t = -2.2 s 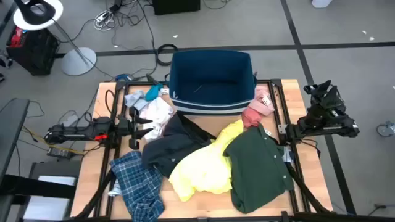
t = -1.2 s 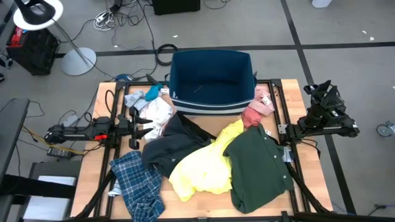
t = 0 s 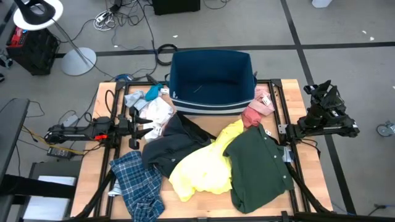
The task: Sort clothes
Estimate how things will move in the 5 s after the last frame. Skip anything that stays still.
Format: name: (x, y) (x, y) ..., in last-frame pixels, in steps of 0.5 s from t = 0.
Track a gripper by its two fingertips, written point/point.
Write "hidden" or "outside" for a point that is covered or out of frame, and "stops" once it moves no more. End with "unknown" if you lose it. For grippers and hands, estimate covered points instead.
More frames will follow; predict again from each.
robot's right gripper: (335, 86)/(329, 81) (335, 86)/(329, 81) (335, 86)/(329, 81) (335, 86)/(329, 81) (335, 86)/(329, 81) (335, 86)/(329, 81) (335, 86)/(329, 81) (335, 86)/(329, 81) (333, 86)/(327, 81) (311, 89)/(307, 84) (288, 96)/(286, 90)

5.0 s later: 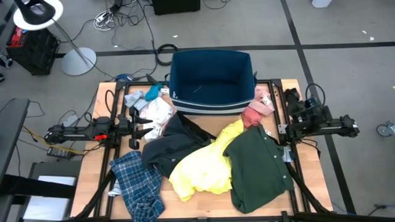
robot's right gripper: (288, 96)/(286, 90) (263, 107)/(262, 101) (251, 115)/(251, 110) (247, 120)/(248, 114) (245, 121)/(247, 115) (246, 115)/(249, 110) (248, 103)/(252, 98) (252, 110)/(255, 105) (261, 126)/(265, 122) (263, 134)/(267, 130) (258, 149)/(266, 143)

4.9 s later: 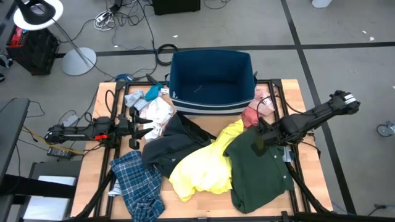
dark green button shirt: (258, 168) (257, 167) (253, 155) (243, 121) (224, 78) (208, 48) (209, 64) (209, 80) (209, 90) stops
robot's right gripper: (259, 148)/(265, 142) (252, 148)/(258, 145) (257, 134)/(257, 134) (247, 96)/(247, 96) (229, 39)/(229, 39) (226, 6)/(226, 5) (224, 60)/(224, 60) (204, 84)/(208, 80) (216, 71)/(221, 65) (236, 98)/(241, 90) (225, 138)/(227, 130)

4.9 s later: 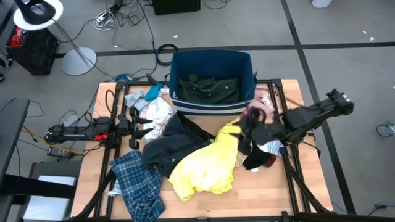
yellow shirt: (207, 165) (207, 165) (207, 165) (208, 166) (212, 158) (215, 117) (221, 93) (226, 83) (227, 105) stops
robot's right gripper: (229, 134)/(232, 125) (216, 150)/(218, 141) (214, 161)/(216, 148) (215, 158)/(215, 154) (216, 135)/(216, 134) (218, 78)/(219, 77) (259, 1)/outside (221, 29)/(222, 29) (214, 85)/(215, 83) (213, 90)/(216, 85) (227, 81)/(230, 74)

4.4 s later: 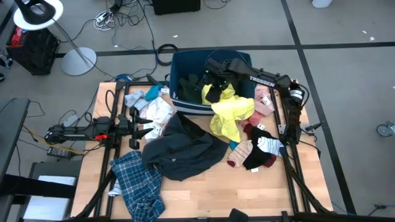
yellow shirt: (228, 109) (227, 108) (227, 107) (226, 106) (224, 105) (221, 105) (220, 97) (218, 87) (215, 84) stops
robot's right gripper: (212, 92)/(215, 88) (223, 80)/(227, 74) (242, 106)/(245, 100) (239, 132)/(241, 127) (227, 131)/(230, 127) (211, 120)/(211, 120) (205, 76)/(205, 76) (205, 72)/(206, 70) (211, 73)/(215, 69) (194, 71)/(196, 67) (182, 74)/(182, 74)

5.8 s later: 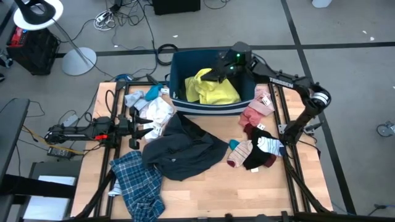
robot's left gripper: (153, 121)/(153, 129) (153, 121)/(153, 129) (153, 121)/(153, 128) (153, 121)/(153, 128) (153, 122)/(153, 129) (150, 119)/(150, 126) (147, 115)/(146, 122) (166, 123)/(167, 130) (165, 140)/(168, 147) (169, 137)/(173, 145) (177, 134)/(182, 143)
robot's right gripper: (201, 77)/(201, 78) (221, 71)/(222, 70) (234, 111)/(235, 108) (233, 133)/(234, 130) (242, 138)/(243, 134) (251, 144)/(253, 141) (252, 141)/(254, 138) stops

